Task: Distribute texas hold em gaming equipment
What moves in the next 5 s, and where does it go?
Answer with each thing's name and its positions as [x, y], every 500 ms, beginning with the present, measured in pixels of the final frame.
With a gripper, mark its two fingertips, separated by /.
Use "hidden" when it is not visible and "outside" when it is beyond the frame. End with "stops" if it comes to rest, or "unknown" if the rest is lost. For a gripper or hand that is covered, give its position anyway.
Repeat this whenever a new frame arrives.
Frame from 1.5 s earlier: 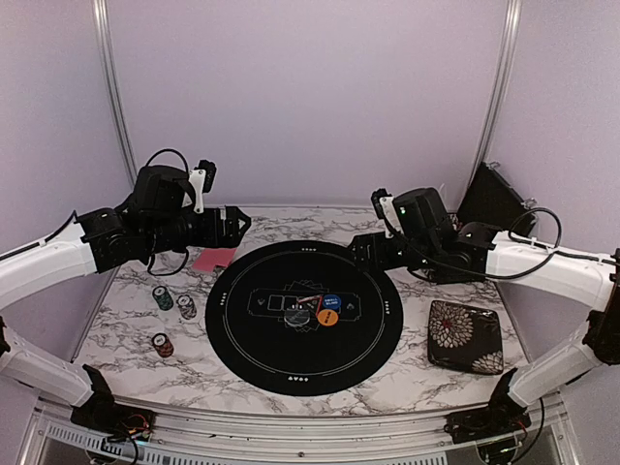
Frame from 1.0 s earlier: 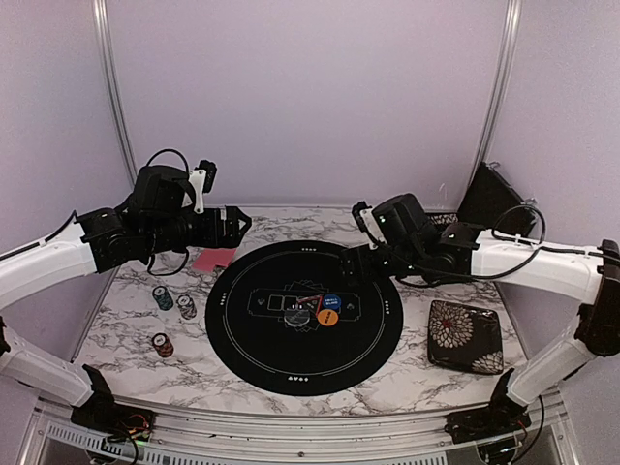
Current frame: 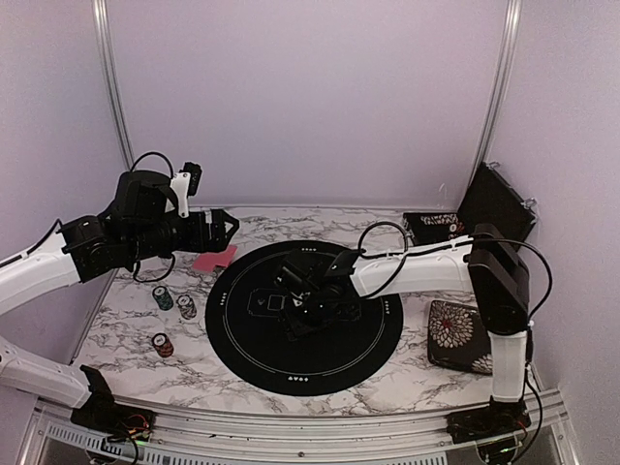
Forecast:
clear round dealer button: hidden hidden hidden [279, 300] [304, 278] [311, 270] [313, 267] hidden hidden hidden hidden
right gripper: [295, 333]/[286, 317] [288, 326]/[279, 310] [280, 318]/[273, 303] [276, 308]/[271, 294] [299, 283]/[295, 271] [305, 274]/[300, 263] [306, 271]/[301, 260] [312, 273]/[306, 262] [309, 272]/[303, 260] [306, 271]/[300, 258] [312, 270]/[305, 257]

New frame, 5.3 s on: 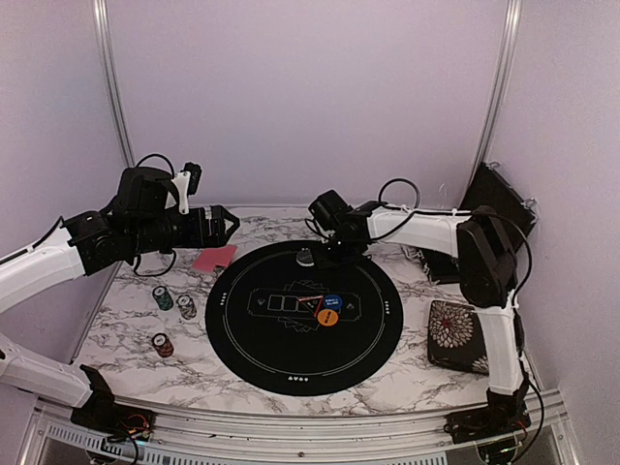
right gripper: [321, 269]/[314, 255] [332, 308]/[324, 294] [331, 309]/[323, 294] [331, 310]/[323, 295] [331, 312]/[324, 298] [331, 312]/[325, 298] [339, 311]/[332, 297] [346, 310]/[341, 297] [354, 309]/[349, 296] [361, 310]/[356, 297] [368, 312]/[363, 298]

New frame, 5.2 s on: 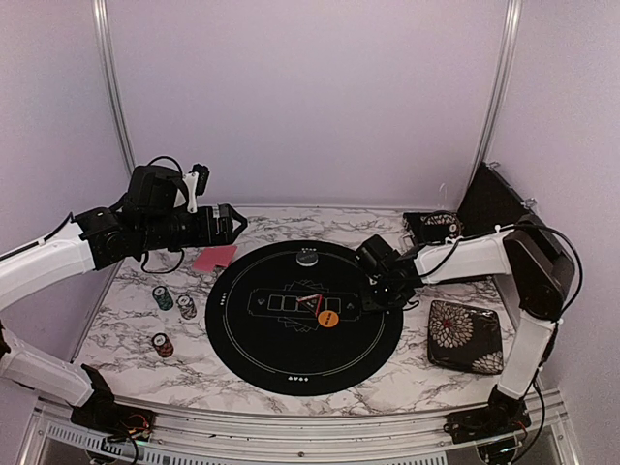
orange big blind button: [328, 319] [328, 319] [328, 319] [328, 319] hidden hidden hidden hidden hidden hidden [241, 293]
left gripper: [247, 220]/[245, 225] [247, 220]/[245, 225] [247, 220]/[245, 225] [247, 220]/[245, 225] [247, 220]/[245, 225] [246, 220]/[244, 225] [228, 211]/[226, 216] [212, 208]/[211, 213] [205, 207]/[203, 212] stops
right gripper: [368, 312]/[363, 298] [351, 318]/[344, 303] [328, 327]/[319, 312] [324, 328]/[316, 314] [319, 332]/[311, 318] [313, 336]/[306, 322] [268, 333]/[260, 320] [245, 322]/[239, 308] [239, 313]/[233, 300] [240, 310]/[233, 297] [247, 304]/[238, 290]

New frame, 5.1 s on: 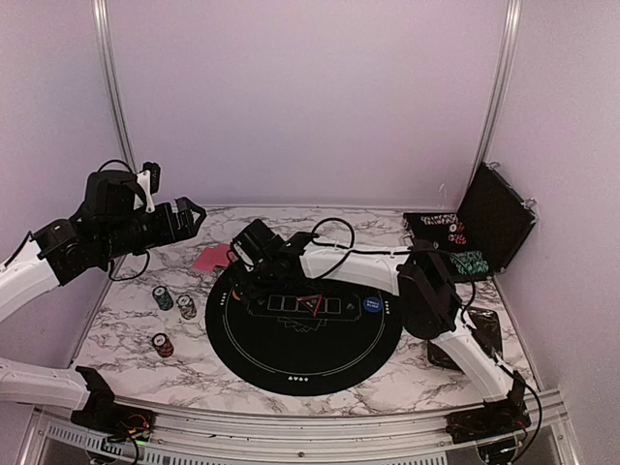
red and black triangular all-in marker: [312, 304] [312, 304] [312, 304] [314, 306] [321, 312] [330, 322] [339, 331] [343, 336] stops
left gripper: [206, 210]/[204, 215] [210, 214]/[208, 219] [215, 213]/[213, 218] [218, 215]/[216, 220] [219, 217]/[218, 222] [220, 219]/[219, 223] [221, 220]/[219, 225] [222, 221]/[220, 226] [222, 221]/[221, 226] [221, 223]/[219, 228] [219, 230]/[217, 234]
right gripper: [248, 303]/[239, 289] [292, 282]/[284, 269] [302, 299]/[292, 286] [309, 309]/[301, 296] [317, 317]/[309, 305] [326, 326]/[318, 314] [336, 335]/[327, 323] [340, 340]/[331, 327] [336, 335]/[326, 321] [328, 321]/[317, 306] [328, 310]/[319, 295]

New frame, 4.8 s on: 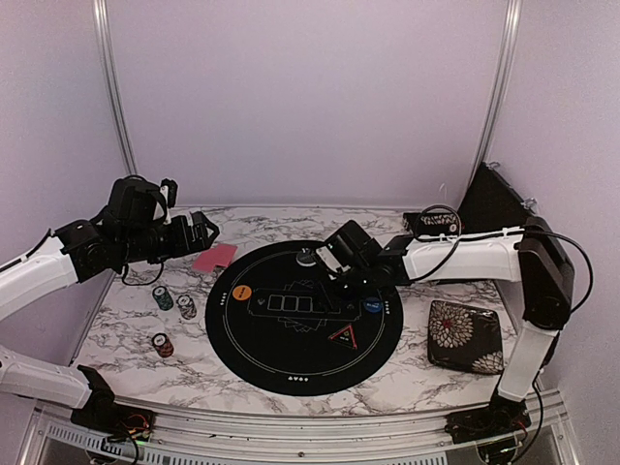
left gripper: [219, 228]/[217, 232] [218, 233]/[216, 238] [216, 245]/[214, 250] [210, 264]/[207, 269] [202, 281]/[196, 286] [198, 292]/[185, 294] [196, 299]/[177, 300] [196, 304]/[175, 305] stops
right gripper: [328, 311]/[319, 296] [328, 307]/[319, 292] [330, 300]/[322, 286] [333, 291]/[327, 276] [337, 283]/[333, 268] [339, 279]/[335, 265] [340, 278]/[336, 263] [341, 277]/[337, 263] [342, 277]/[339, 263] stops

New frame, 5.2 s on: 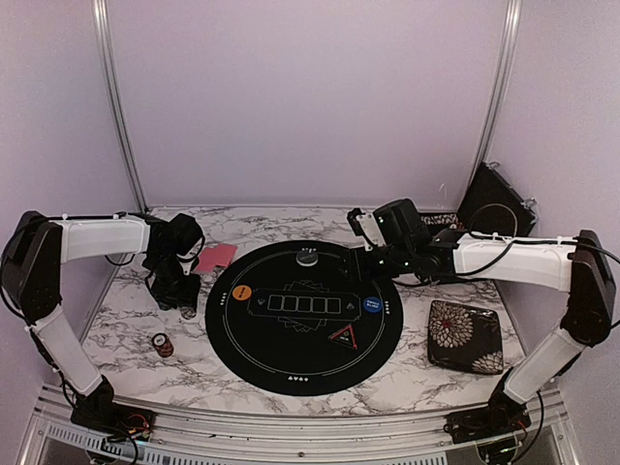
small stack of black and white poker chips: [185, 303] [185, 303] [185, 303] [185, 303] [185, 303] [185, 303] [185, 303] [185, 302] [184, 300] [218, 301] [254, 303]
left gripper: [196, 306]/[174, 307] [194, 306]/[176, 307] [194, 305]/[176, 306] [194, 305]/[176, 306] [194, 305]/[176, 306] [194, 304]/[176, 305] [194, 304]/[176, 305] [194, 303]/[176, 304] [193, 300]/[175, 300] [227, 302]/[210, 300] [263, 305]/[246, 300]
right gripper: [347, 278]/[343, 264] [347, 278]/[343, 264] [347, 278]/[343, 264] [347, 278]/[343, 264] [347, 278]/[343, 264] [347, 278]/[343, 264] [347, 278]/[343, 264] [347, 278]/[343, 263] [350, 275]/[346, 261] [363, 276]/[360, 262] [378, 277]/[375, 264]

